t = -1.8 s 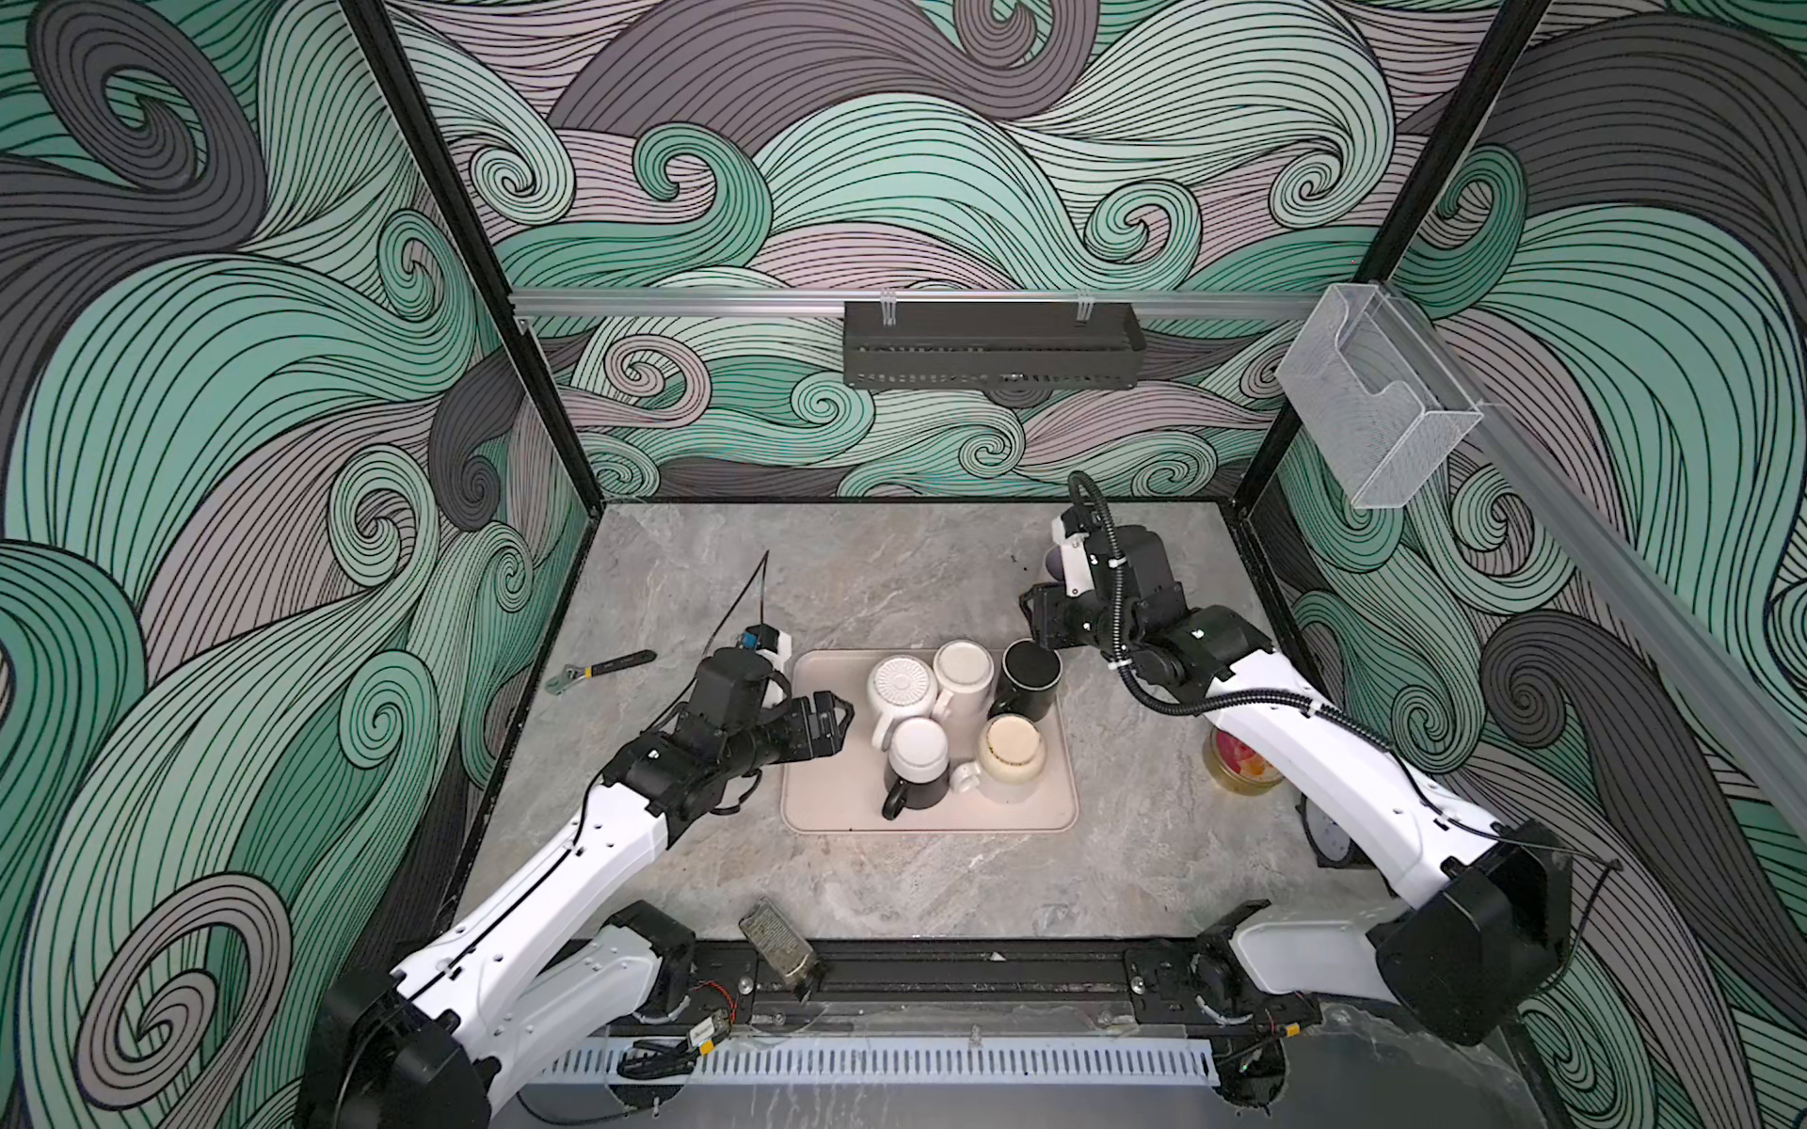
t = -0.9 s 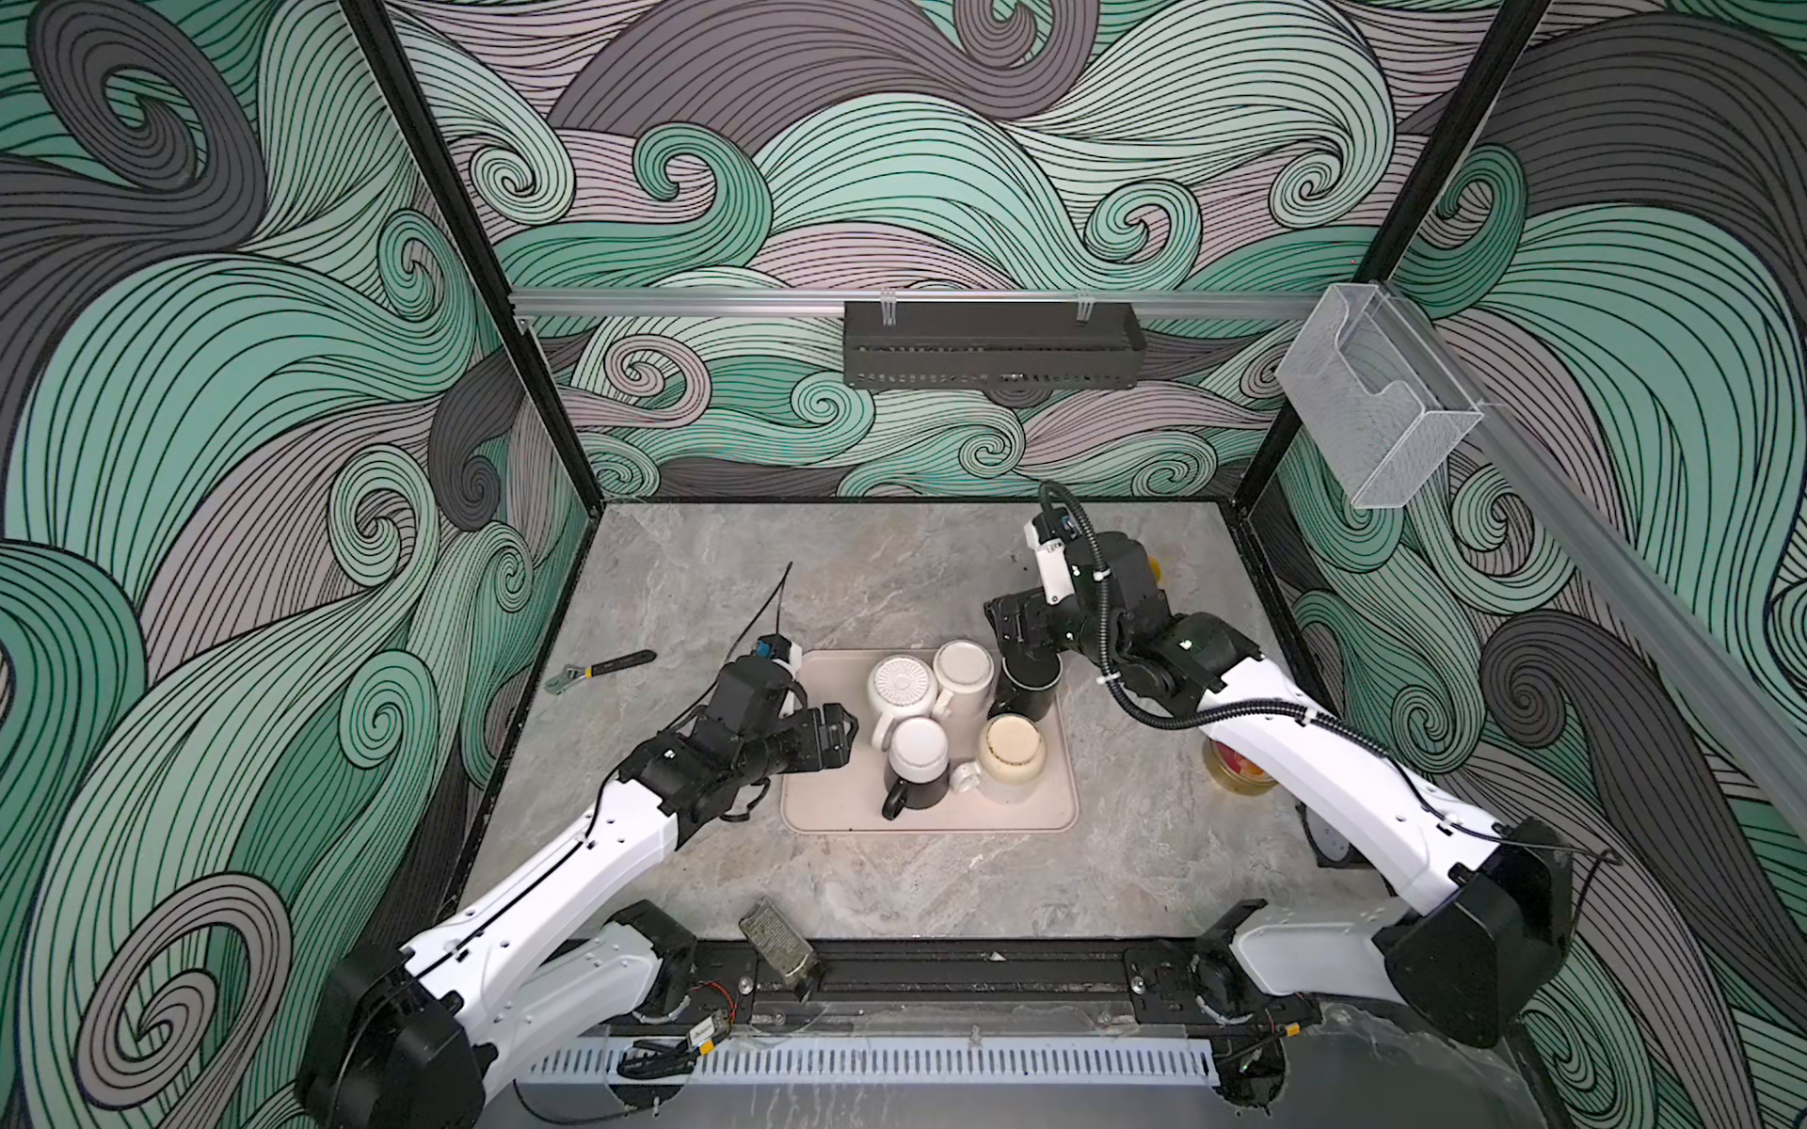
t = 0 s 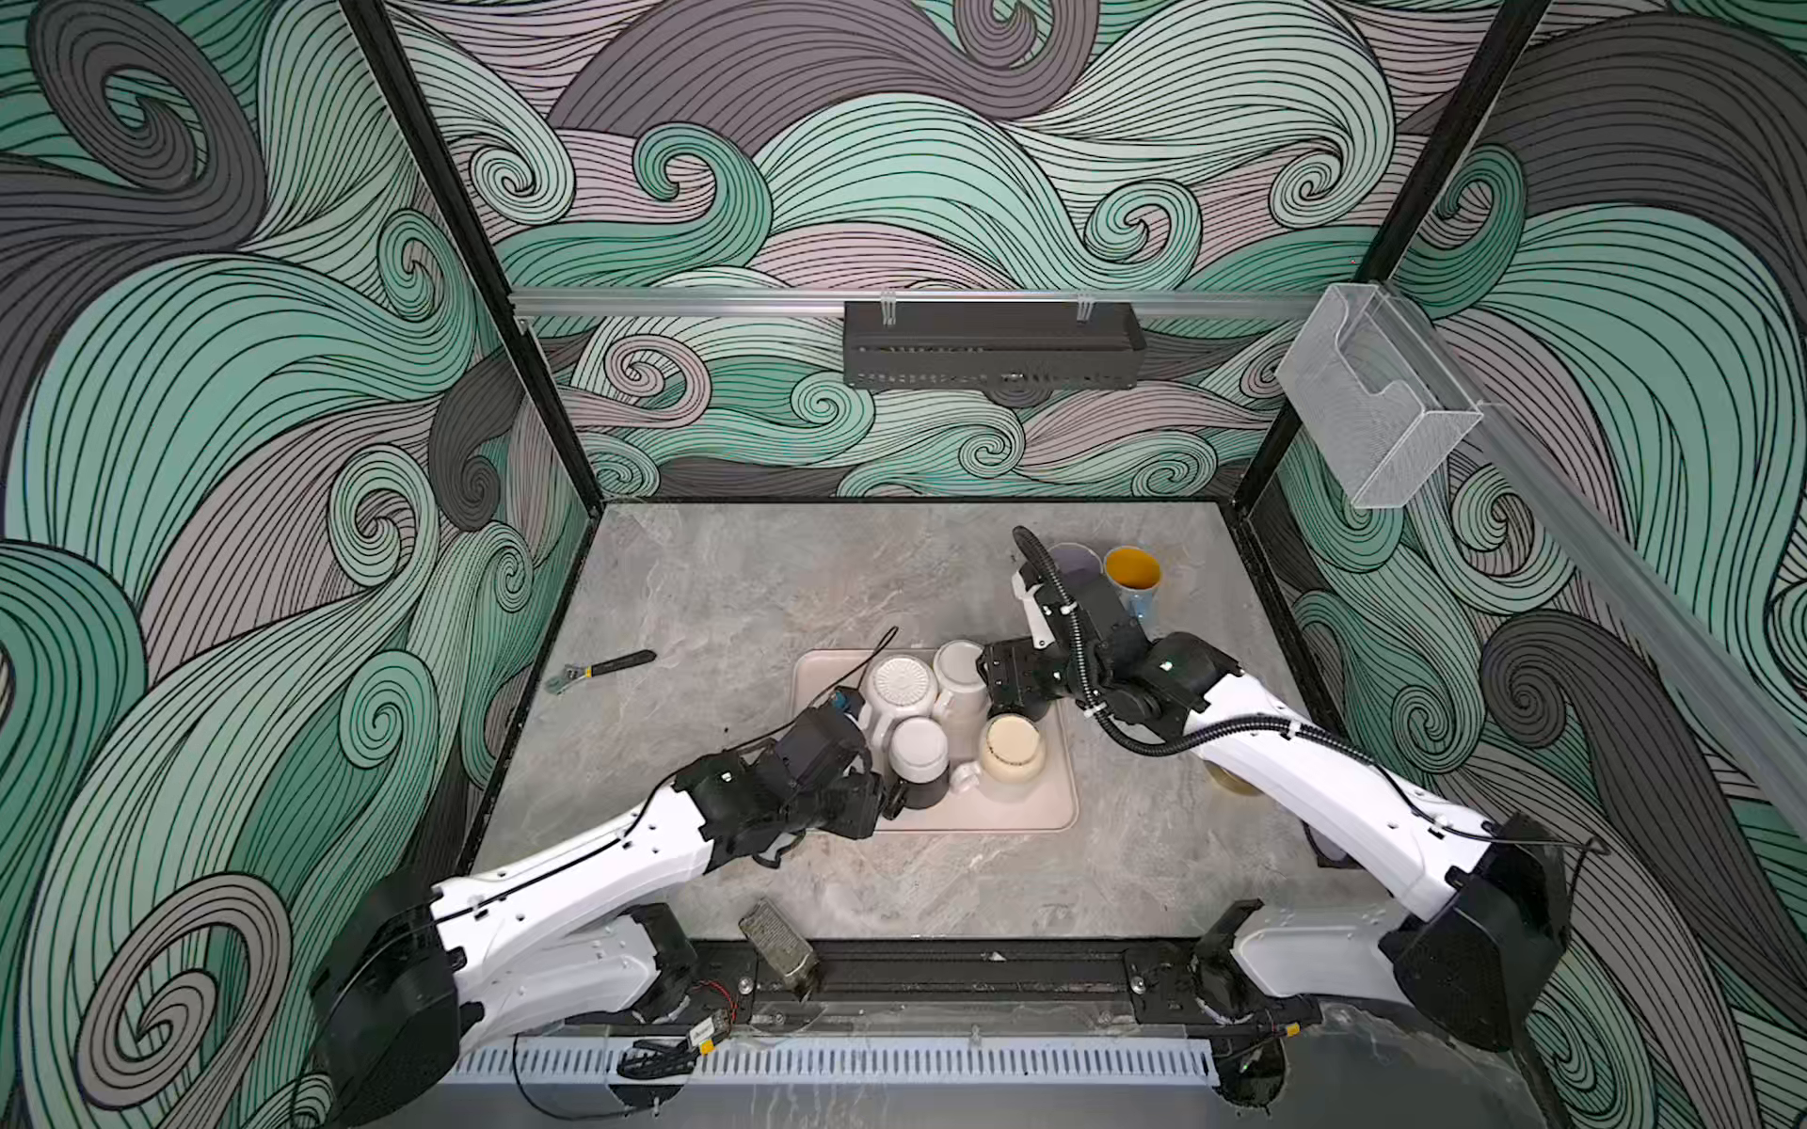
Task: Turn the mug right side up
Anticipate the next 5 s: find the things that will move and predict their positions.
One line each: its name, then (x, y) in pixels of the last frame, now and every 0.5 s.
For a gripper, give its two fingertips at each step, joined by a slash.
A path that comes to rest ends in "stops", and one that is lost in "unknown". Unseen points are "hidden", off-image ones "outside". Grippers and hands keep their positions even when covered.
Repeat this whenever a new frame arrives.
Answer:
black and white mug: (918, 765) (918, 765) (918, 765) (918, 765) (918, 765) (918, 763) (909, 739) (876, 656) (855, 577) (855, 545) (867, 540)
robot's left gripper: (848, 788)/(887, 798) (874, 786)/(910, 799) (889, 782)/(919, 794) (893, 780)/(912, 787) (899, 777)/(909, 781) (905, 788)/(914, 793) (875, 777)/(885, 783) (854, 693)/(865, 697) (837, 598)/(845, 597) (853, 587)/(857, 584) (868, 580)/(869, 576)
robot's right gripper: (980, 666)/(1041, 654) (977, 650)/(1041, 637) (982, 645)/(1042, 636) (979, 646)/(1034, 638) (974, 644)/(1026, 635) (984, 655)/(1037, 648) (994, 624)/(1046, 621) (991, 605)/(1040, 606) (969, 607)/(1009, 615) (947, 599)/(968, 614) (915, 592)/(925, 605)

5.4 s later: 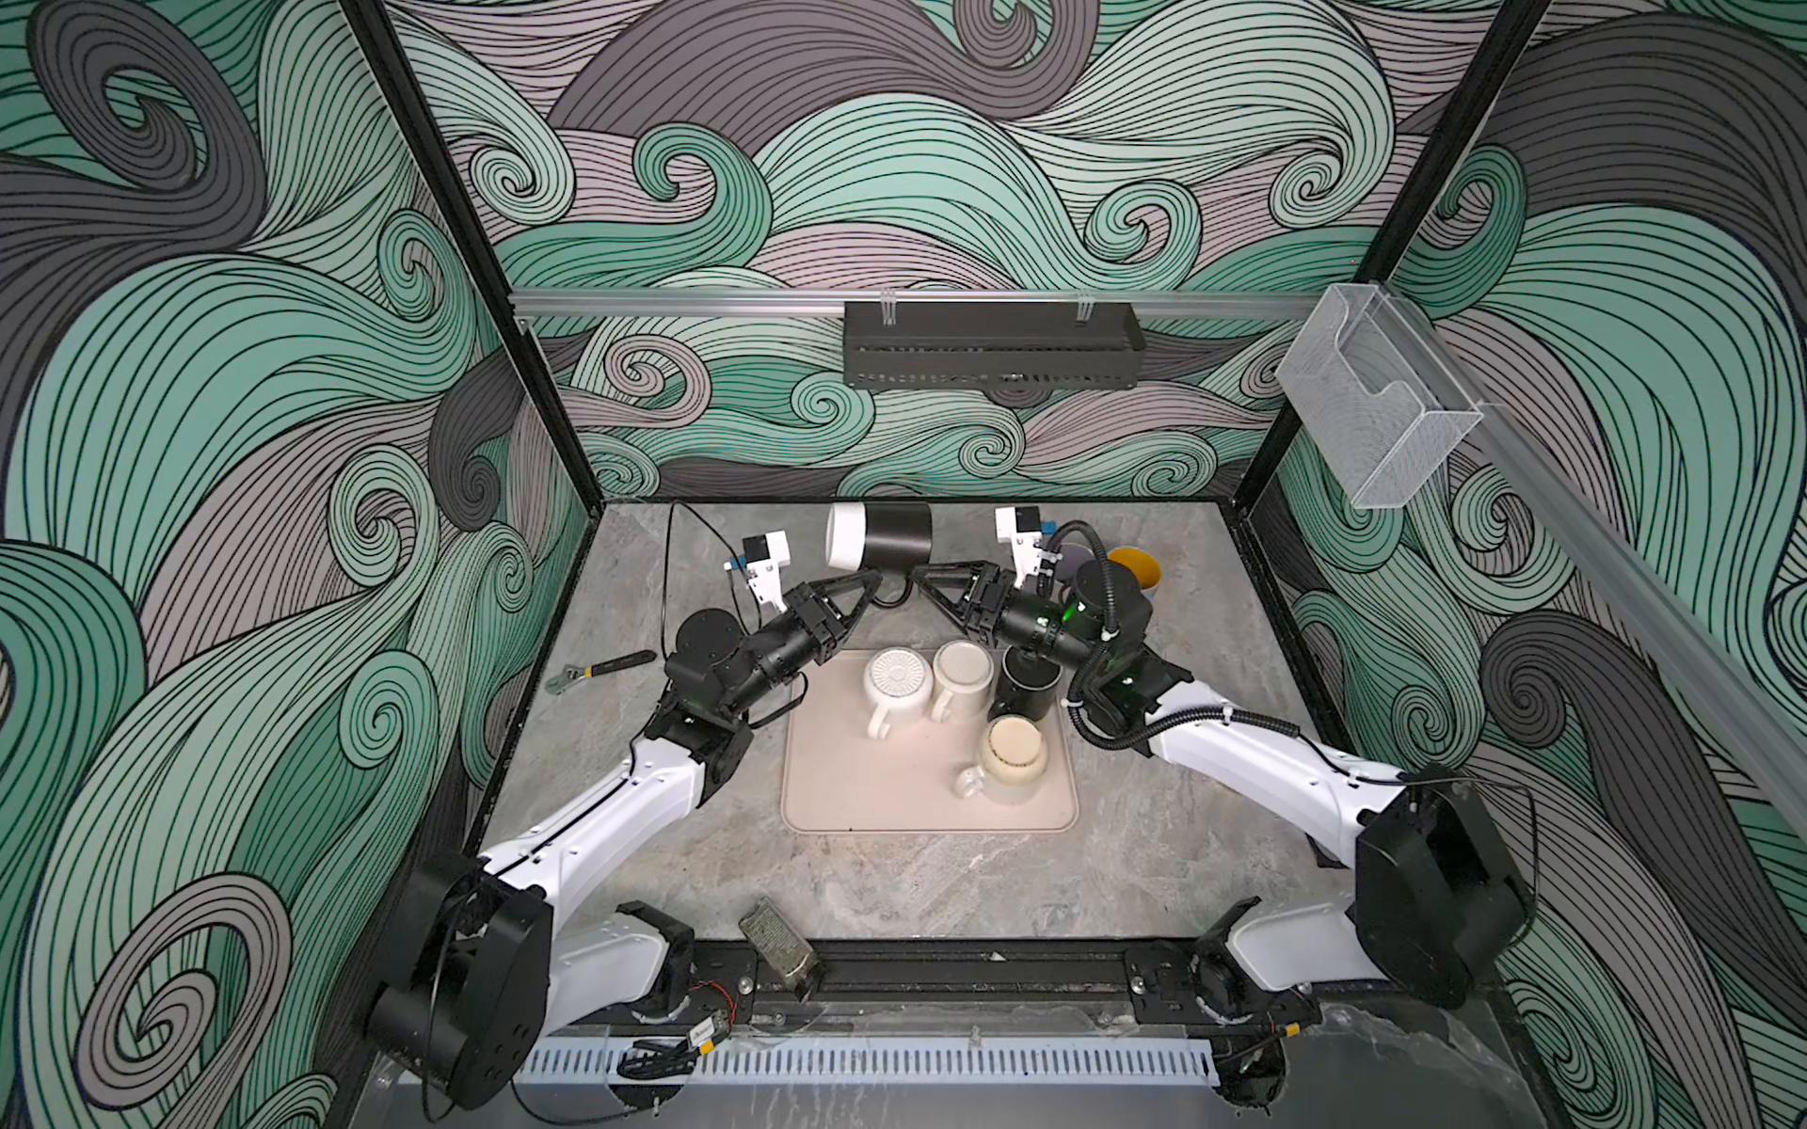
black and white mug: (878, 536) (889, 531) (887, 528) (894, 533) (895, 536) (922, 545) (967, 558) (992, 556) (1006, 564) (1007, 577) (1005, 581)
robot's left gripper: (880, 582)/(881, 578) (890, 576)/(891, 572) (897, 575)/(898, 571) (887, 594)/(904, 572) (786, 627)/(837, 603) (815, 650)/(870, 635) (820, 654)/(875, 641) (826, 660)/(881, 647) stops
robot's right gripper: (912, 573)/(917, 585) (905, 568)/(907, 580) (903, 564)/(903, 569) (905, 563)/(906, 567) (909, 563)/(911, 568) (929, 564)/(936, 566) (975, 585)/(983, 586) (994, 585)/(1002, 585) (1010, 588)/(1018, 588) (1011, 601)/(1020, 600) (1009, 607)/(1017, 606)

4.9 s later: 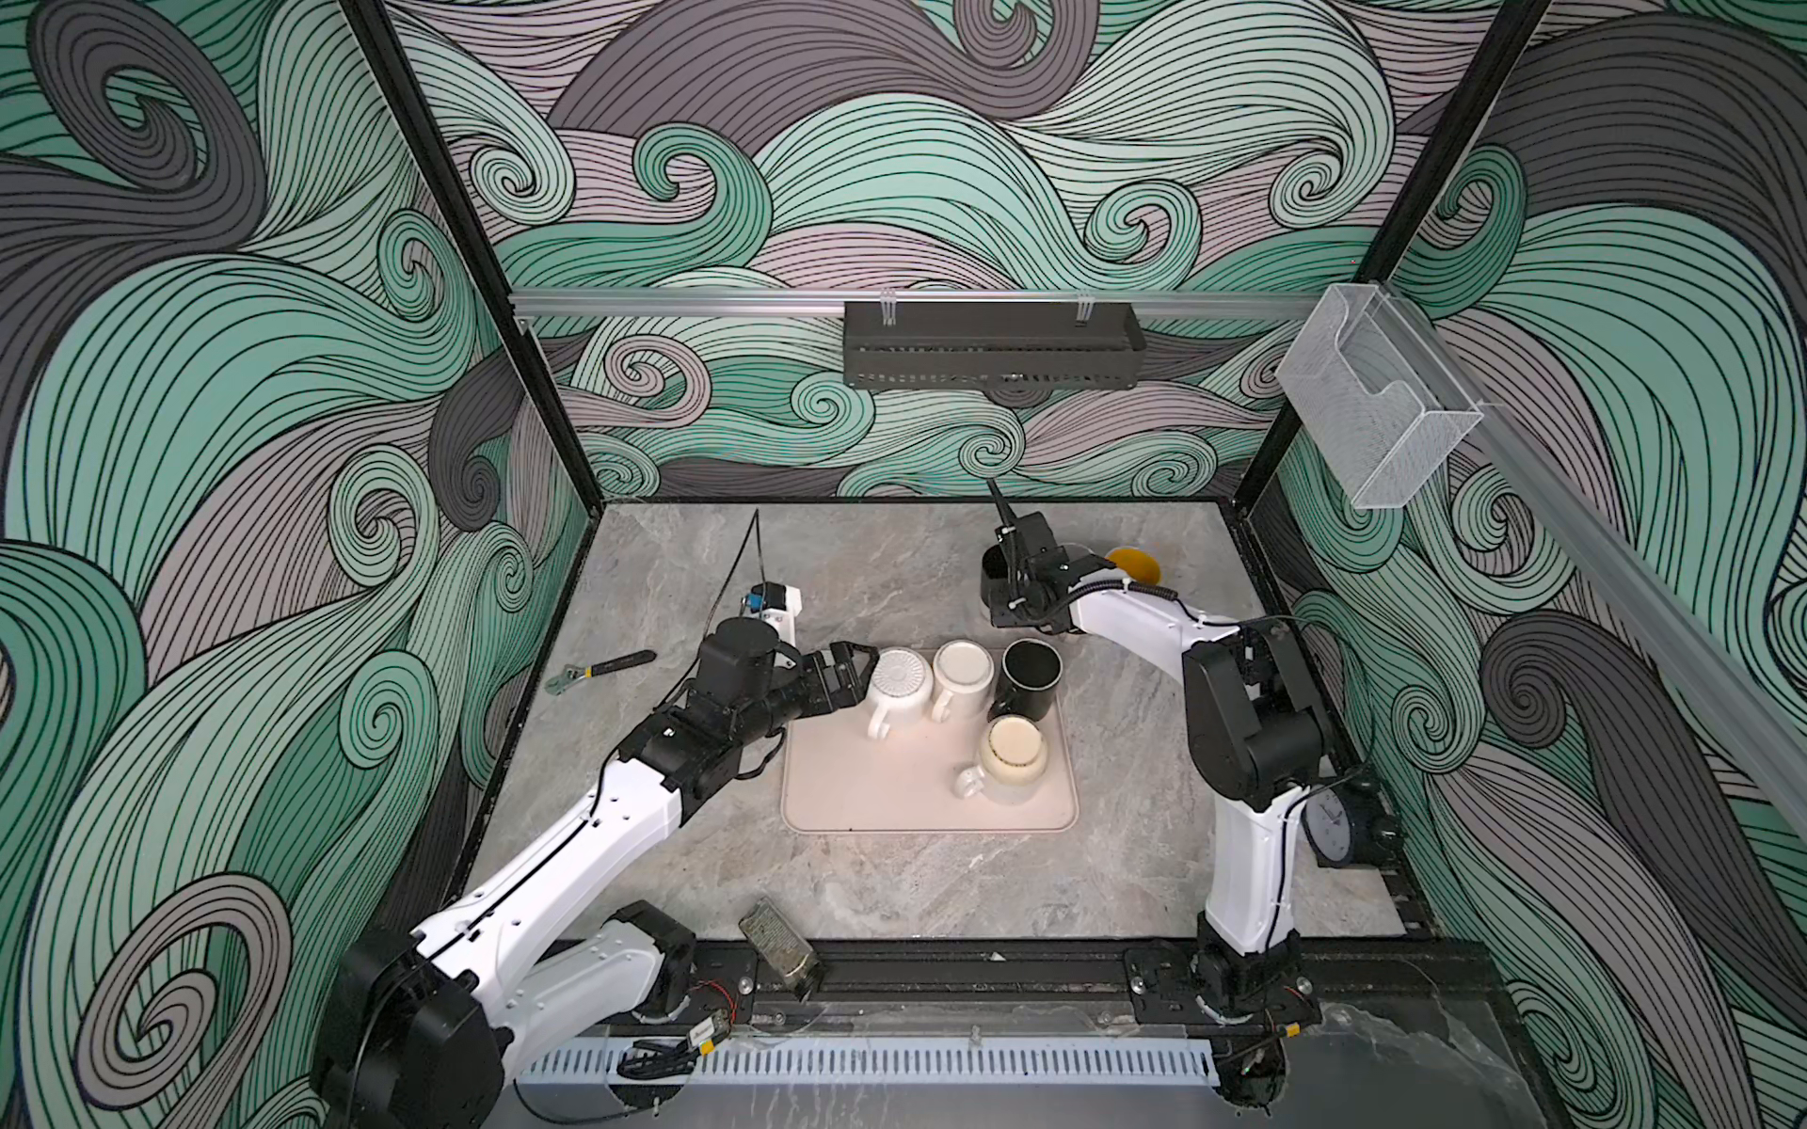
robot's left gripper: (821, 667)/(876, 655) (816, 675)/(872, 663) (805, 677)/(863, 665) (808, 686)/(862, 676) (822, 704)/(873, 699) (847, 719)/(893, 725) (851, 719)/(892, 725) (858, 713)/(896, 719) (862, 714)/(894, 720) (867, 709)/(889, 713) (869, 705)/(875, 707)
robot's right gripper: (1010, 606)/(1018, 606) (1001, 610)/(1022, 610) (998, 577)/(1025, 578) (973, 570)/(999, 570) (953, 611)/(976, 608) (952, 616)/(976, 614) (956, 626)/(979, 624) stops

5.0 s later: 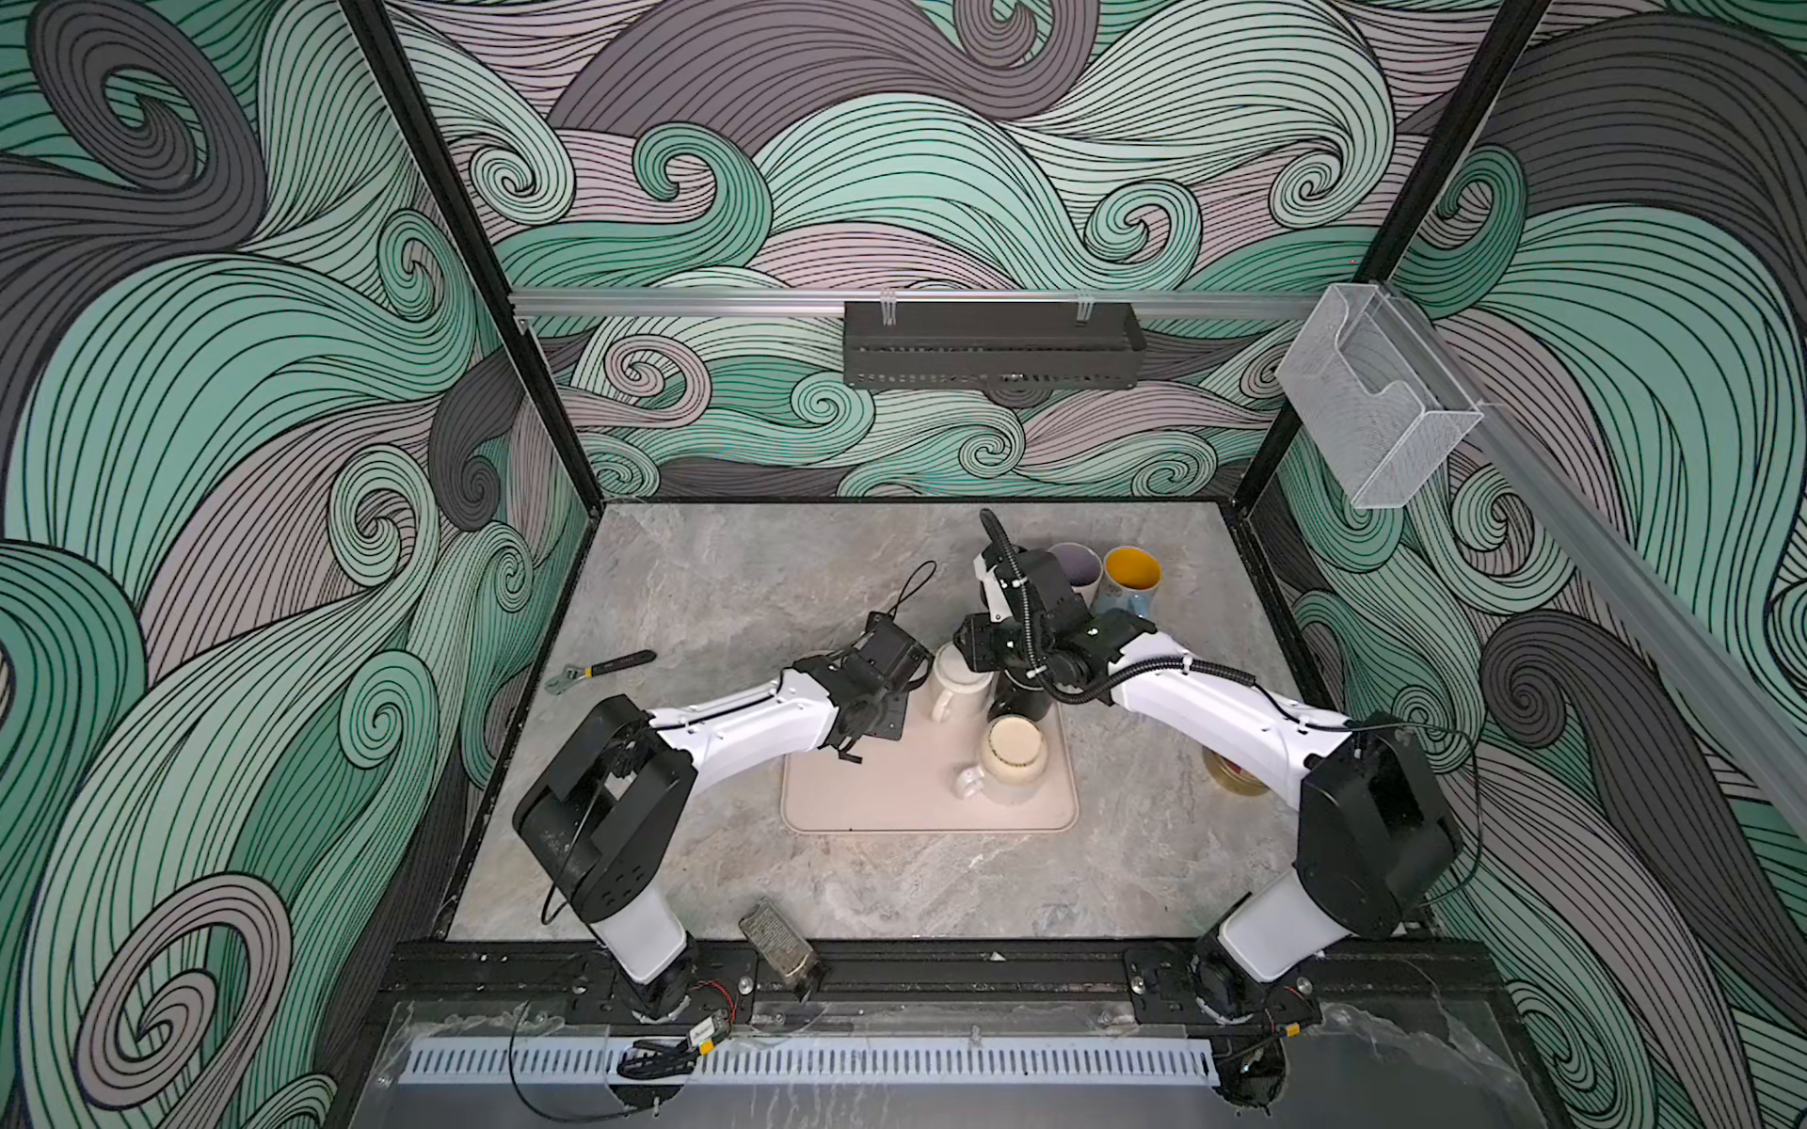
wide white mug: (898, 680) (892, 663) (869, 616) (862, 564) (866, 528) (883, 524) (902, 530) (915, 531) (918, 531) (915, 550) (915, 556)
robot's left gripper: (869, 705)/(875, 707) (849, 693)/(858, 695) (833, 655)/(843, 658) (853, 603)/(862, 603) (856, 566)/(860, 563) (877, 564)/(878, 559) (894, 572)/(896, 568) (909, 579)/(911, 575) (910, 576)/(912, 573) (879, 608)/(905, 588) (813, 635)/(860, 620)
robot's right gripper: (955, 639)/(977, 637) (951, 638)/(971, 637) (941, 624)/(959, 625) (943, 630)/(957, 636) (932, 595)/(939, 604) (921, 577)/(923, 588) (913, 571)/(913, 583) (911, 571)/(911, 579) (911, 569)/(911, 574) (913, 587)/(914, 592) (912, 591)/(916, 595)

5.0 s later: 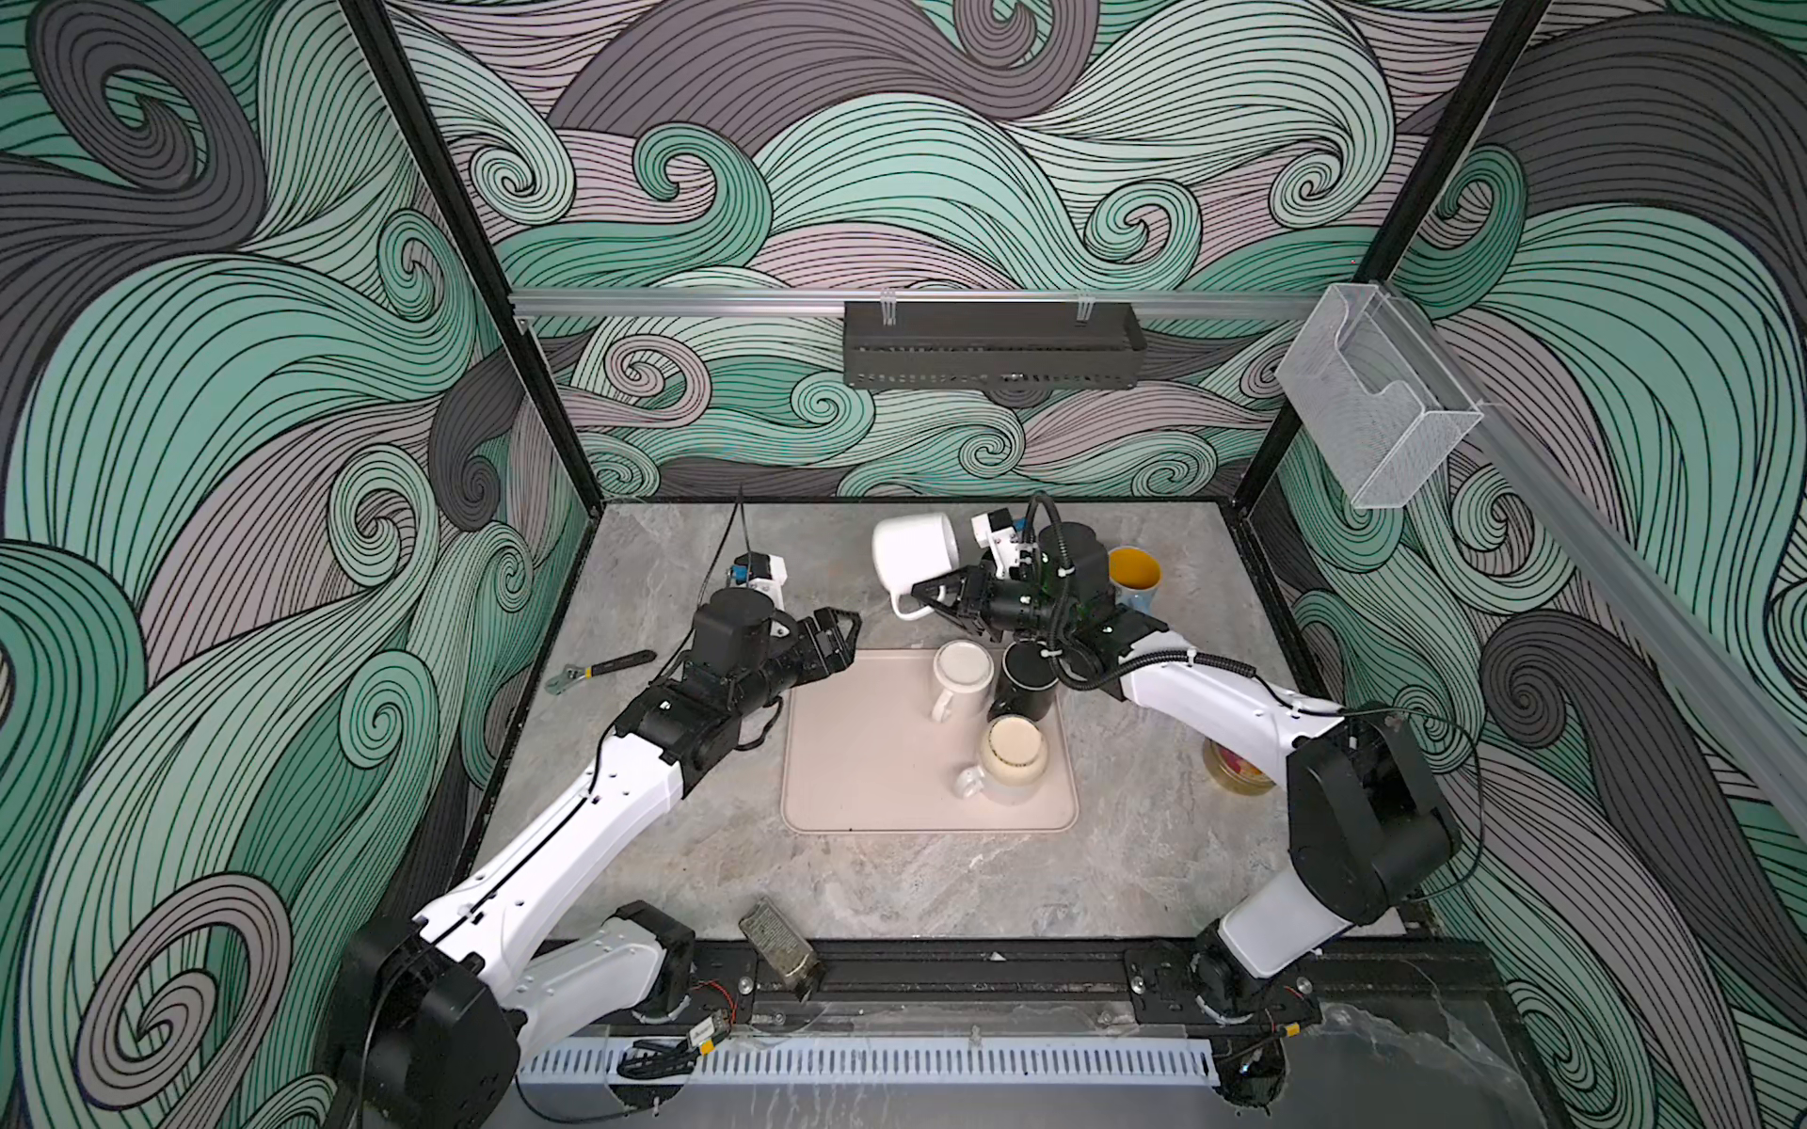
wide white mug: (915, 556) (918, 556) (922, 556) (929, 560) (944, 577) (946, 585) stops
robot's left gripper: (813, 635)/(860, 620) (820, 667)/(867, 658) (830, 677)/(876, 670) (836, 680)/(883, 674) (838, 684)/(889, 678) (840, 686)/(891, 681) (843, 686)/(894, 681) (845, 685)/(895, 681) (846, 689)/(894, 685) (861, 692)/(908, 696) (889, 685)/(932, 695)
robot's right gripper: (912, 591)/(916, 595) (915, 586)/(924, 587) (928, 594)/(938, 593) (930, 589)/(940, 588) (944, 604)/(953, 603) (948, 611)/(956, 610) (956, 622)/(965, 621) (952, 622)/(969, 620) (947, 574)/(971, 573) (941, 586)/(966, 584) (951, 612)/(976, 610)

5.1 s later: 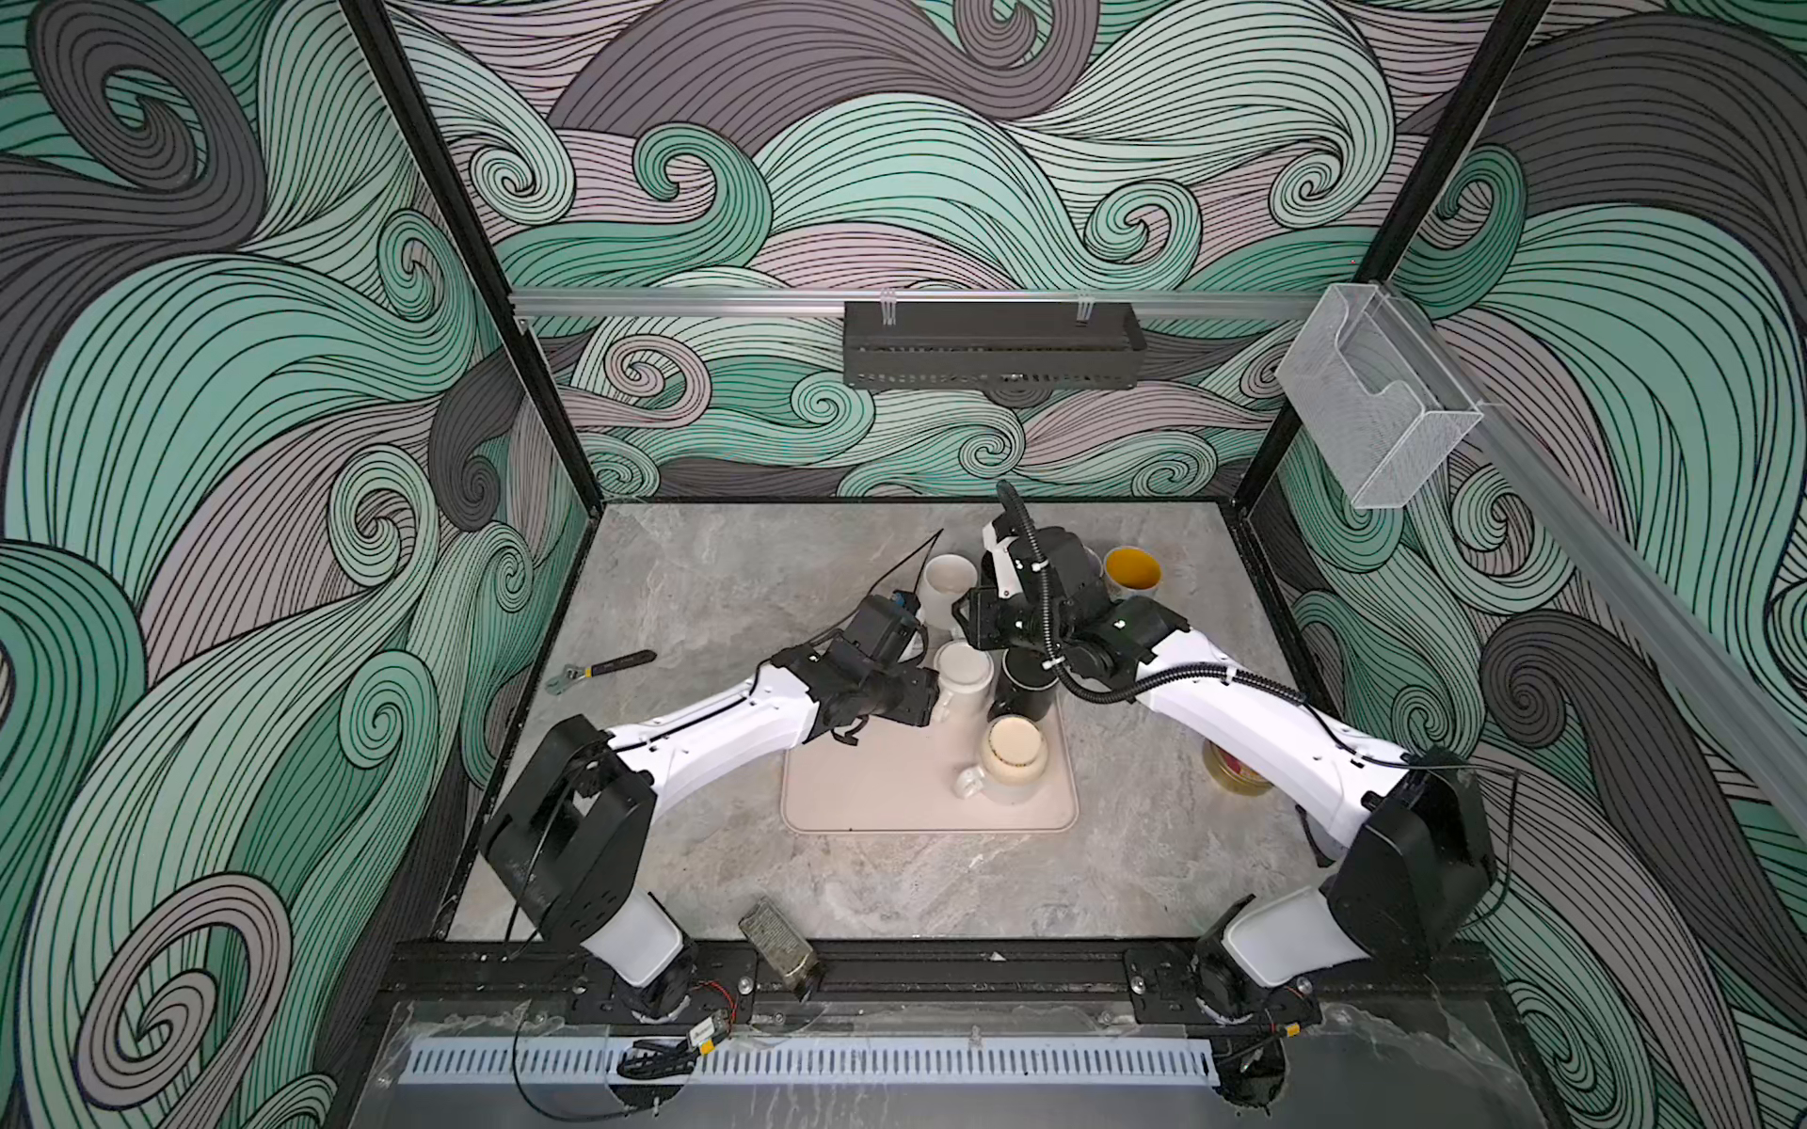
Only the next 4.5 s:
off-white mug: (963, 680) (963, 680) (963, 680) (963, 680) (963, 680) (957, 673) (937, 659) (895, 625) (853, 562) (876, 532)
robot's left gripper: (895, 685)/(937, 696) (918, 696)/(956, 709) (929, 696)/(957, 707) (935, 701)/(956, 710) (937, 702)/(952, 708) (936, 703)/(945, 706) (905, 703)/(914, 707) (870, 672)/(879, 676) (846, 602)/(856, 603) (879, 569)/(885, 565)
robot's right gripper: (955, 609)/(980, 608) (969, 613)/(994, 614) (973, 615)/(997, 616) (973, 615)/(997, 616) (974, 615)/(997, 616) (973, 615)/(997, 617) (972, 615)/(995, 616) (971, 601)/(994, 603) (962, 587)/(983, 592) (949, 558)/(956, 569)

